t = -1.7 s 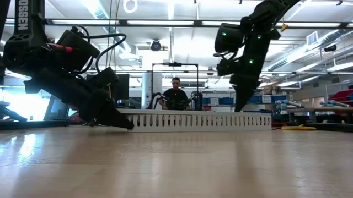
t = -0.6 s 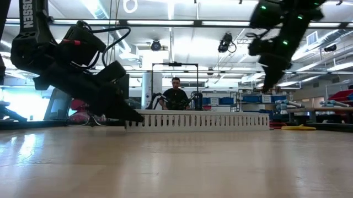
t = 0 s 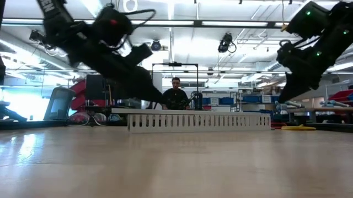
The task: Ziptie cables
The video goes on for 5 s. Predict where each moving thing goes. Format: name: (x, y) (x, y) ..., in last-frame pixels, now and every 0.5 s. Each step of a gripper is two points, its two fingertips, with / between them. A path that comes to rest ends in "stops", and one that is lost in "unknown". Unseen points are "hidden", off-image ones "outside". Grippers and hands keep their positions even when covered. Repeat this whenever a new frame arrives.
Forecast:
gray slotted cable duct: (199, 122) (199, 122) (199, 122) (199, 122) (200, 122) (192, 122) (180, 122) stops
flat gray duct cover: (186, 112) (186, 112) (186, 112) (185, 112) (185, 112) (177, 112) (165, 112) stops
robot's left gripper: (161, 98)/(167, 102) (197, 96)/(204, 96) (218, 104)/(225, 106) (223, 110)/(230, 110) (225, 112)/(232, 110) (206, 122)/(207, 122) (179, 131)/(174, 132) (179, 129)/(174, 129) stops
robot's right gripper: (279, 102)/(279, 102) (274, 96)/(276, 97) (266, 96)/(273, 97) (266, 99)/(273, 100) (266, 100)/(273, 101) (267, 100)/(273, 101) (265, 103)/(269, 110) (270, 113)/(270, 113) (261, 121)/(263, 119) (263, 123)/(265, 122) (268, 126)/(265, 124)

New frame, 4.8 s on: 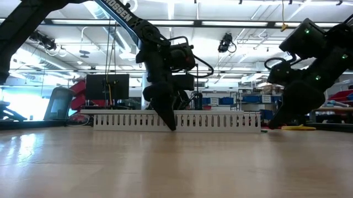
robot's left gripper: (177, 129)/(173, 129) (180, 128)/(176, 129) (180, 128)/(177, 128) (179, 129)/(173, 129) (177, 129)/(171, 130) (181, 128)/(176, 129) (186, 125)/(181, 127) (216, 99)/(213, 96) (219, 97)/(217, 96) (219, 96)/(219, 96) (219, 106)/(219, 106)
robot's right gripper: (269, 126)/(268, 126) (265, 123)/(264, 123) (255, 118)/(252, 114) (249, 128)/(247, 125) (242, 125)/(242, 124) stops

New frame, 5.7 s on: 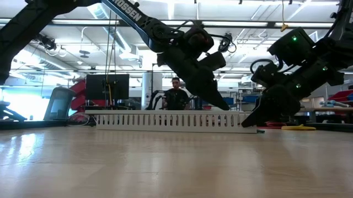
robot's left gripper: (228, 109)/(228, 109) (235, 100)/(235, 100) (219, 111)/(219, 111) (235, 102)/(235, 102) (211, 109)/(211, 109) (211, 110)/(211, 110) (224, 107)/(224, 107) (205, 107)/(205, 107) (229, 98)/(229, 98) (205, 109)/(205, 109) (227, 108)/(227, 108)

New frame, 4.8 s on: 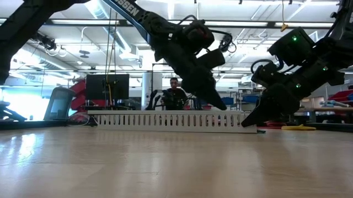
flat gray duct cover: (165, 112) (165, 112) (166, 112) (168, 112) (168, 112) (170, 112) (173, 112) stops
robot's left gripper: (225, 109)/(225, 109) (221, 95)/(221, 95) (218, 111)/(218, 111) (201, 94)/(201, 94) (230, 96)/(230, 96) (218, 113)/(218, 113) (229, 90)/(229, 90) (225, 110)/(225, 110) (215, 105)/(215, 105) (235, 107)/(235, 107) (219, 109)/(219, 109)

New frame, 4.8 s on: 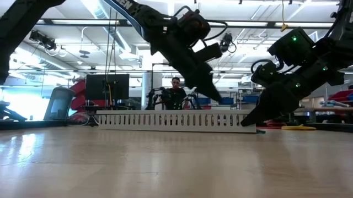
robot's left gripper: (225, 100)/(225, 100) (233, 108)/(233, 108) (236, 100)/(236, 100) (223, 73)/(223, 73) (185, 47)/(185, 47) (147, 51)/(147, 51) (128, 60)/(128, 60) (110, 57)/(110, 57) (99, 61)/(99, 61) stops
robot's right gripper: (243, 125)/(243, 125) (242, 124)/(242, 125) (242, 125)/(242, 125) (242, 99)/(241, 102) (257, 74)/(255, 79) (258, 67)/(258, 68) (270, 59)/(270, 59) (281, 57)/(281, 57) (283, 51)/(283, 51) (273, 55)/(273, 55) (271, 59)/(271, 59)

